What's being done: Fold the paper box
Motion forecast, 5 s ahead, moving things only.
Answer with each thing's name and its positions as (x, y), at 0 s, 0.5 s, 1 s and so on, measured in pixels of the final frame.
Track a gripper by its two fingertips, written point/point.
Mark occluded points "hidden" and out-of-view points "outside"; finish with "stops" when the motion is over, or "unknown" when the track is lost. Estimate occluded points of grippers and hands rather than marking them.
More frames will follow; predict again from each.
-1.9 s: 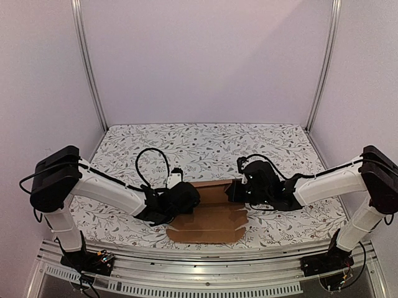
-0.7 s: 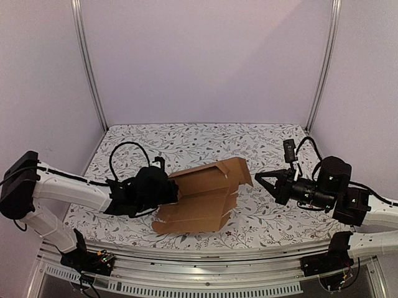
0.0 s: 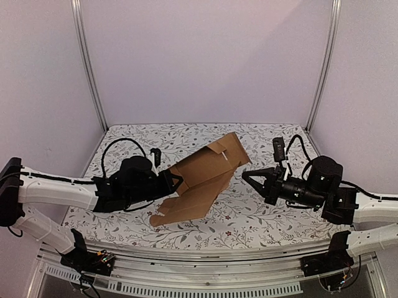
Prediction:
brown cardboard box: (200, 181) (199, 179) (199, 181) (198, 188) (193, 180) (191, 189) (189, 196) (186, 199) (180, 201) (177, 197) (175, 196)
robot's left gripper: (181, 179)/(181, 179) (183, 179)/(183, 178) (183, 177)/(183, 177) (178, 177)/(179, 177) (177, 171)/(178, 171) (175, 170)/(175, 170) (174, 168)/(174, 169) (174, 172)/(175, 172) (169, 170)/(170, 170) (161, 167)/(161, 168) (159, 171)/(159, 171)
robot's right gripper: (243, 176)/(243, 176) (232, 166)/(232, 166) (224, 165)/(224, 165) (226, 179)/(226, 179) (235, 180)/(235, 180) (248, 185)/(253, 179) (240, 188)/(246, 178) (226, 195)/(231, 187) (215, 195)/(220, 187) (205, 192)/(212, 185) (202, 183)/(212, 177)

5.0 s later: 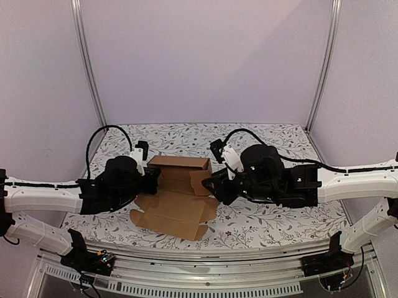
brown cardboard box: (175, 196) (177, 196) (181, 197) (185, 197) (188, 197) (189, 198) (196, 197) (203, 204) (202, 215) (199, 216) (199, 218)
robot's left gripper: (159, 171)/(159, 171) (156, 171)/(157, 171) (156, 173)/(157, 173) (158, 176)/(159, 176) (157, 177)/(163, 177) (155, 178)/(172, 179) (147, 182)/(174, 187) (149, 176)/(173, 187) (166, 173)/(176, 176) (191, 173)/(191, 173) (201, 180)/(201, 180)
robot's right gripper: (203, 183)/(212, 177) (201, 182)/(211, 176) (203, 176)/(213, 172) (211, 172)/(213, 172) (211, 171)/(212, 171) (210, 169)/(211, 169) (215, 166)/(216, 165) (212, 178)/(213, 177) (204, 186)/(204, 185) (201, 183)/(201, 182) (201, 185)/(201, 184)

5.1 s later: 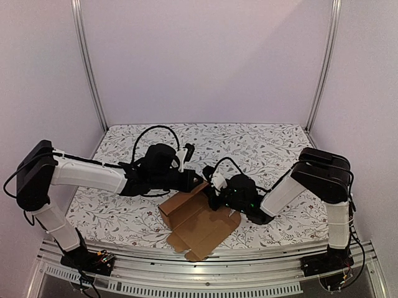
brown cardboard box: (199, 219) (200, 220) (199, 219) (199, 219) (199, 219) (199, 219) (199, 218) (202, 215) (204, 212) stops
robot's left gripper: (202, 180)/(202, 180) (204, 183)/(204, 183) (206, 183)/(206, 183) (206, 183)/(206, 183) (206, 183)/(206, 183) (206, 183)/(206, 183) (205, 183)/(206, 183) (188, 173)/(199, 174) (150, 182)/(168, 183) (153, 201)/(166, 204) (165, 201)/(174, 204)
robot's right gripper: (201, 186)/(201, 186) (200, 190)/(203, 187) (201, 191)/(205, 188) (204, 190)/(206, 189) (202, 189)/(205, 187) (203, 188)/(204, 188) (203, 188)/(204, 188) (207, 189)/(208, 189) (219, 186)/(220, 186) (222, 186)/(223, 185) (223, 186)/(223, 185)

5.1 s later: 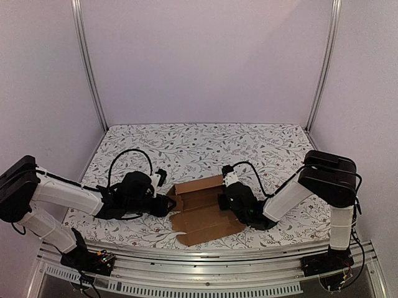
brown cardboard box: (206, 210) (206, 210) (206, 210) (205, 210) (200, 210) (197, 211) (197, 212) (197, 212) (198, 214) (203, 219) (208, 221)
robot's left gripper: (166, 201)/(175, 203) (172, 199)/(181, 202) (178, 196)/(186, 197) (178, 194)/(185, 195) (177, 193)/(178, 193) (176, 192)/(177, 192) (177, 191)/(177, 191) (175, 190)/(176, 190) (180, 190)/(180, 190) (195, 192)/(196, 192) (201, 193)/(202, 194)
robot's right gripper: (223, 186)/(223, 185) (223, 186)/(223, 186) (224, 187)/(224, 186) (224, 189)/(225, 188) (220, 192)/(224, 191) (212, 193)/(225, 189) (210, 193)/(226, 188) (214, 184)/(232, 176) (206, 170)/(208, 169) (200, 185)/(200, 185) (202, 186)/(202, 186)

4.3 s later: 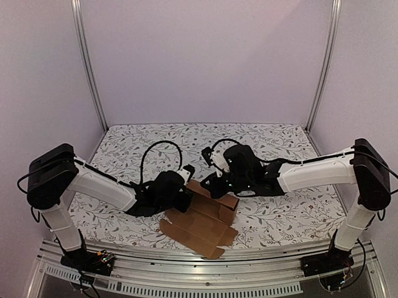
brown cardboard box: (201, 219) (206, 221) (211, 223) (212, 223) (212, 223) (213, 218) (210, 227) (209, 229) (207, 229) stops
robot's left gripper: (189, 192)/(190, 193) (200, 193)/(200, 194) (197, 193)/(203, 198) (197, 192)/(203, 196) (199, 191)/(201, 192) (200, 191)/(201, 192) (204, 198)/(205, 199) stops
robot's right gripper: (202, 184)/(202, 184) (201, 186)/(201, 186) (203, 187)/(203, 187) (203, 187)/(203, 187) (203, 187)/(203, 187) (212, 181)/(212, 181) (227, 174)/(227, 174) (216, 196)/(216, 196) (212, 198)/(212, 198) stops

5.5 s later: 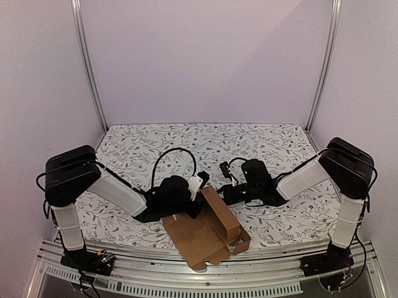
brown cardboard box: (206, 227) (209, 225) (210, 221) (207, 217) (206, 211) (206, 209) (206, 211) (205, 214) (204, 214) stops
robot's left gripper: (207, 198)/(207, 198) (203, 197)/(204, 197) (196, 193)/(196, 194) (187, 192)/(188, 192) (181, 190)/(181, 190) (182, 190)/(182, 190) (182, 191)/(182, 191) (182, 193)/(182, 193) (181, 192)/(182, 192) stops
robot's right gripper: (212, 197)/(212, 197) (220, 193)/(221, 193) (240, 175)/(247, 173) (253, 178)/(267, 174) (257, 192)/(275, 189) (245, 193)/(259, 187) (241, 198)/(251, 188) (239, 203)/(246, 193) (233, 208)/(240, 198) (227, 207)/(236, 198) (221, 200)/(230, 194)

